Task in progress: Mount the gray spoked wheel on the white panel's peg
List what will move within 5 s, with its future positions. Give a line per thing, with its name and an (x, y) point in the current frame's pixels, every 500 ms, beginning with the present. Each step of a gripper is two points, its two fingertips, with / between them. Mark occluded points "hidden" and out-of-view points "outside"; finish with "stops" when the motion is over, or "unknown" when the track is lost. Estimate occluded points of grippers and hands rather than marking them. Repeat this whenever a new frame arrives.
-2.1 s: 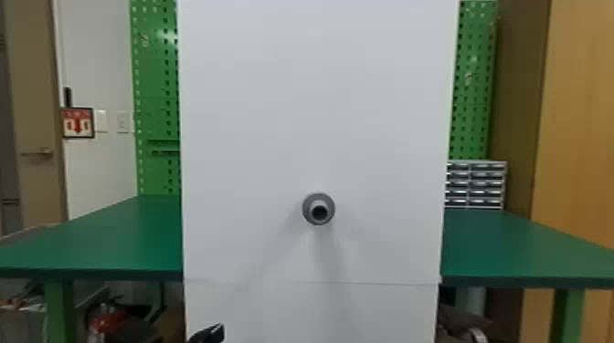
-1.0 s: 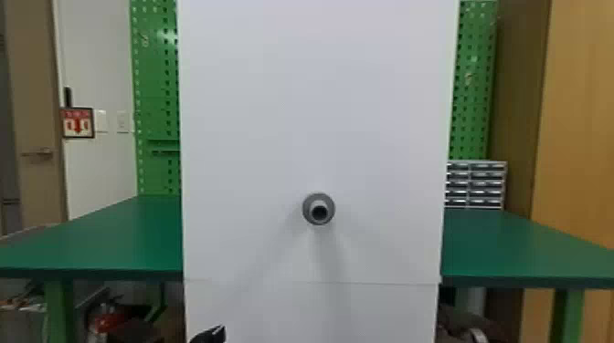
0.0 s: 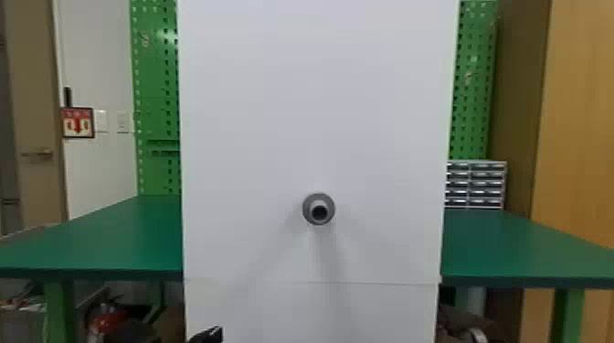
gray spoked wheel: hidden (355, 341) (325, 319) (309, 286) (303, 252) (318, 227) (325, 212) (325, 207) (320, 208) (320, 209) (320, 213)
robot's right gripper: outside outside (392, 306)/(398, 307) (382, 274)/(388, 275) (380, 245)/(387, 246) (395, 225)/(401, 225) (405, 212)/(412, 213) (399, 205)/(406, 206) (394, 209)/(401, 210) stops

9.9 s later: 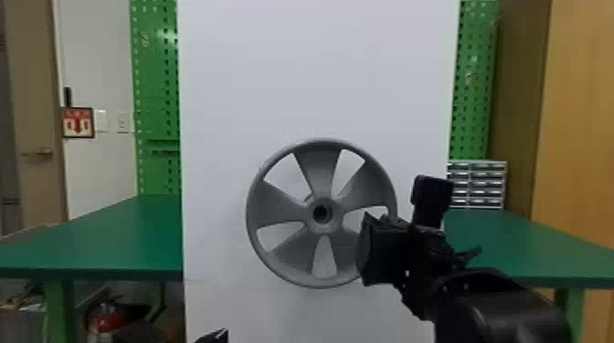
robot's right gripper: (387, 214)/(392, 214) (383, 214)/(388, 215) (384, 215)/(390, 216) (382, 216)/(387, 217) (386, 219)/(392, 220) (386, 220)/(391, 221) (386, 220)/(392, 221) (371, 218)/(409, 227) (366, 219)/(417, 230) (364, 219)/(415, 230) (347, 241)/(400, 249)

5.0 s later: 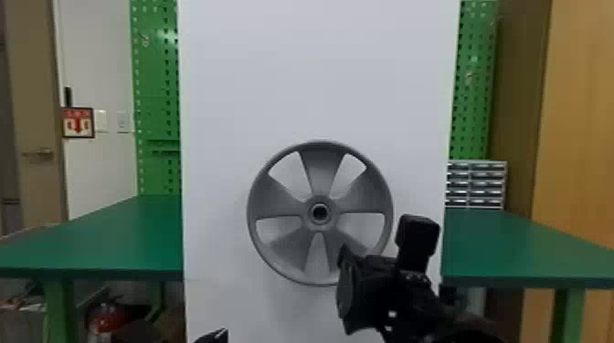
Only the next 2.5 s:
robot's left gripper: (225, 329)/outside (223, 326)/outside (224, 323)/outside (224, 322)/(261, 341) stops
robot's right gripper: (347, 241)/(400, 249) (345, 300)/(399, 301) outside outside outside outside

